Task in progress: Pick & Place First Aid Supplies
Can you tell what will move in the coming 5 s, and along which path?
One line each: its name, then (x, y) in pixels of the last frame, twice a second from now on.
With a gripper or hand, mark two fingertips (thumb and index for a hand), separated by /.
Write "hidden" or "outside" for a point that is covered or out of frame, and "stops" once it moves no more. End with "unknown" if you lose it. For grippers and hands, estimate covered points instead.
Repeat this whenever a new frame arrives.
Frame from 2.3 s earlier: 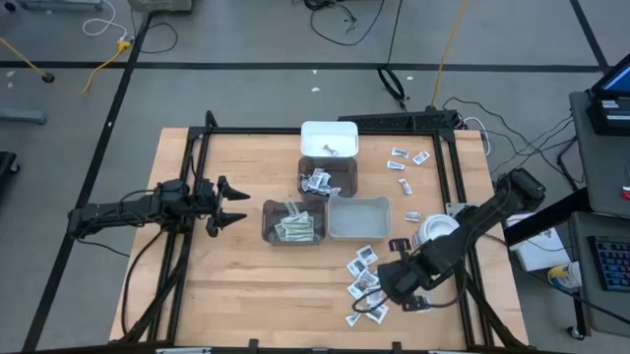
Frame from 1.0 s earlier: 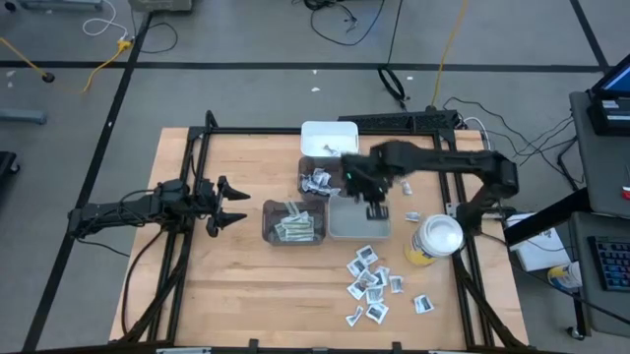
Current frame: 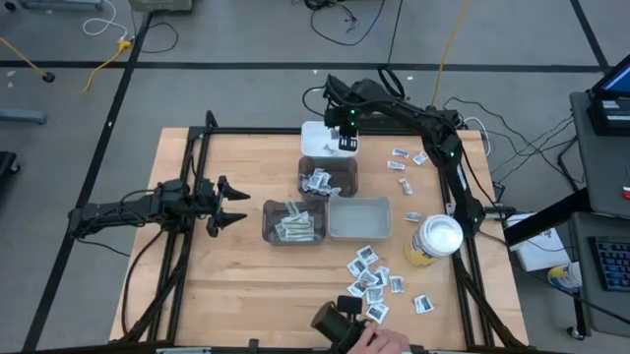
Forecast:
robot's right gripper: (343, 132)/(343, 132) (338, 138)/(338, 135) (338, 141)/(341, 132) (329, 156)/(331, 146) (329, 208)/(329, 197) (347, 259)/(345, 247) (365, 306)/(358, 294) (358, 322)/(351, 311) (362, 317)/(356, 307) (358, 313)/(356, 311) (362, 305)/(362, 305)

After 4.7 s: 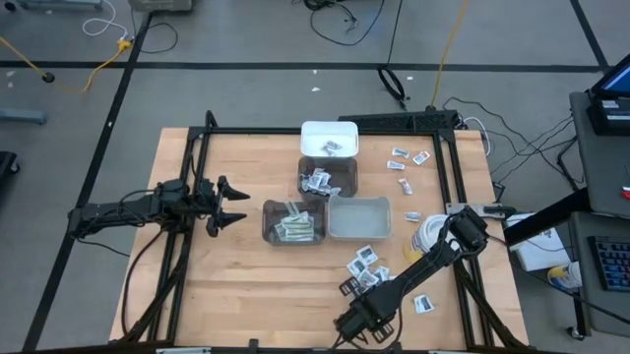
robot's right gripper: (358, 312)/(357, 312) (366, 297)/(366, 296) (361, 263)/(361, 263) (350, 205)/(350, 205) (356, 153)/(356, 153) (354, 136)/(354, 136) (344, 144)/(344, 144) (341, 143)/(341, 136) (344, 146)/(347, 136) (367, 149)/(373, 140) (406, 162)/(412, 154)

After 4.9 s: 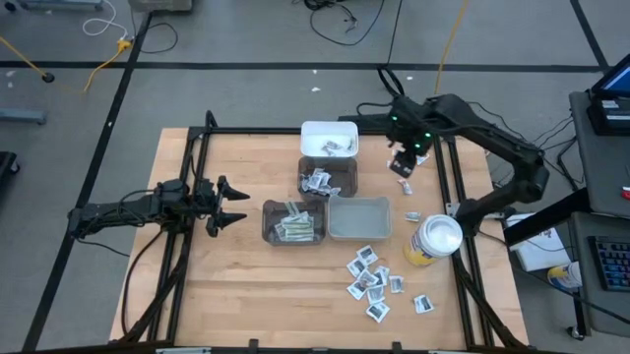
robot's right gripper: (400, 160)/(406, 152) (422, 187)/(427, 178) (421, 204)/(426, 196) (413, 213)/(417, 204) (410, 216)/(414, 208) (409, 215)/(412, 210) (409, 212)/(409, 211) (411, 192)/(411, 192) (424, 188)/(424, 188) (411, 178)/(411, 178) (372, 149)/(372, 149)

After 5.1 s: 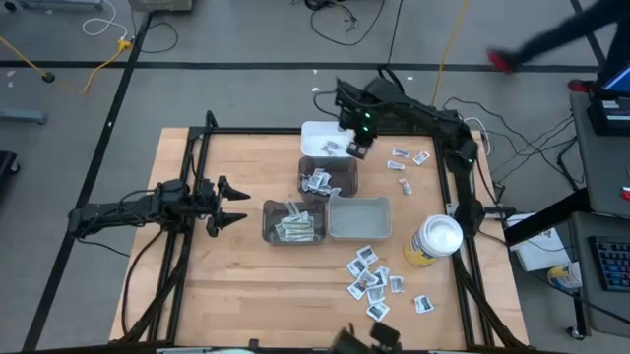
robot's right gripper: (364, 143)/(364, 143) (345, 136)/(345, 136) (339, 143)/(339, 143) (337, 146)/(340, 139) (342, 130)/(347, 122) (361, 139)/(369, 134) (392, 162)/(400, 158) (404, 175)/(413, 172) (401, 184)/(409, 181) (401, 185)/(406, 184) (404, 185)/(404, 185)

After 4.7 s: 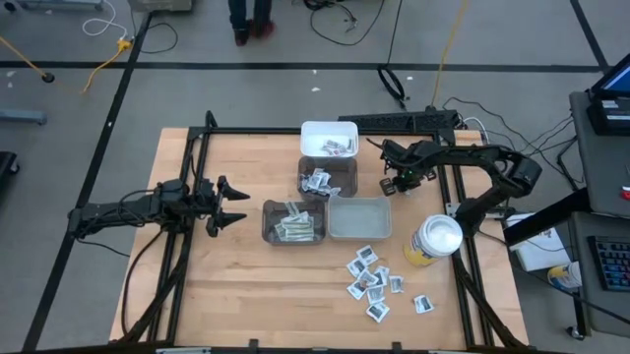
small white sachet: (405, 186) hidden hidden hidden hidden hidden hidden hidden hidden hidden (343, 151)
human hand: outside outside outside outside outside (368, 338)/(383, 343) (368, 338)/(379, 344) (371, 331)/(381, 344) (373, 325)/(388, 343) (379, 326)/(394, 344) outside
robot's right gripper: (403, 185)/(404, 184) (404, 179)/(404, 179) (412, 164)/(412, 164) (384, 143)/(384, 143) (357, 134)/(357, 134) (349, 137)/(349, 137) (344, 146)/(345, 145) (337, 151)/(343, 139) (341, 143)/(343, 130) (353, 145)/(357, 133) (384, 155)/(389, 143)

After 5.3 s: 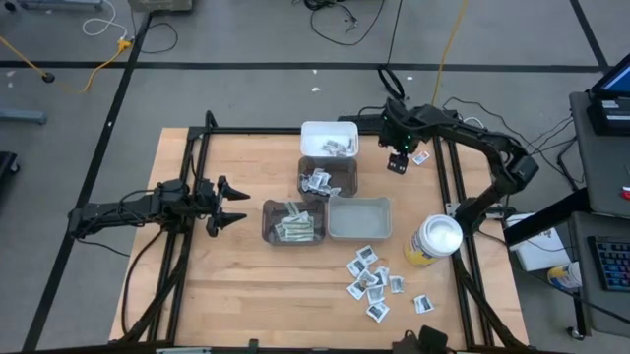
human hand: outside outside outside outside outside outside outside (381, 334)/(403, 345) (371, 335)/(392, 345) (373, 329)/(389, 343) (370, 326)/(388, 341)
robot's right gripper: (393, 157)/(397, 145) (393, 163)/(397, 151) (395, 167)/(398, 159) (400, 166)/(400, 165) (404, 152)/(404, 152) (403, 150)/(404, 150) (377, 138)/(377, 138) (354, 132)/(354, 132) (346, 144)/(346, 144) (342, 147)/(344, 141) (340, 146)/(344, 137)

